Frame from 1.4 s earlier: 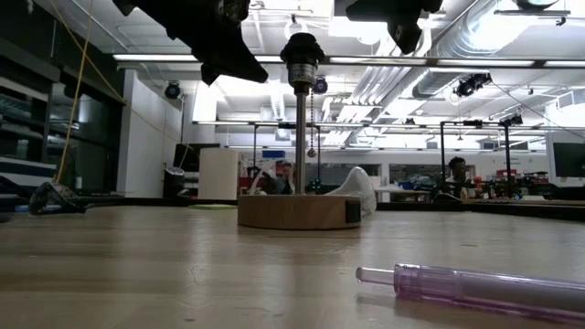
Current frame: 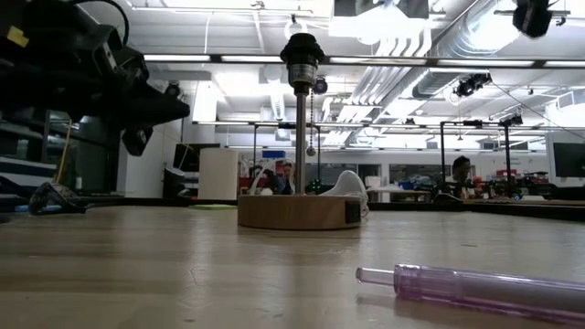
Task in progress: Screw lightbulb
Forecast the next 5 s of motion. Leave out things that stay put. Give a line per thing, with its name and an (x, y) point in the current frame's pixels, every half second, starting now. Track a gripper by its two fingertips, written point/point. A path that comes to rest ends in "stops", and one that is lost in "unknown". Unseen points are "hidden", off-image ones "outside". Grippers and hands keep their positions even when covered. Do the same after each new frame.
robot's left gripper: (190, 110)/(190, 110) (188, 123)/(188, 123) (188, 123)/(188, 123) (188, 123)/(188, 123) (187, 123)/(187, 123) (159, 69)/(159, 69) (148, 76)/(148, 76) (150, 78)/(150, 78) stops
robot's right gripper: outside (443, 29)/(443, 29) (451, 97)/(451, 97) (438, 92)/(438, 92) (448, 150)/(448, 150) (449, 151)/(449, 151) (451, 151)/(451, 151) (451, 151)/(451, 151) (455, 76)/(455, 76) (457, 77)/(457, 77) (457, 85)/(457, 85)

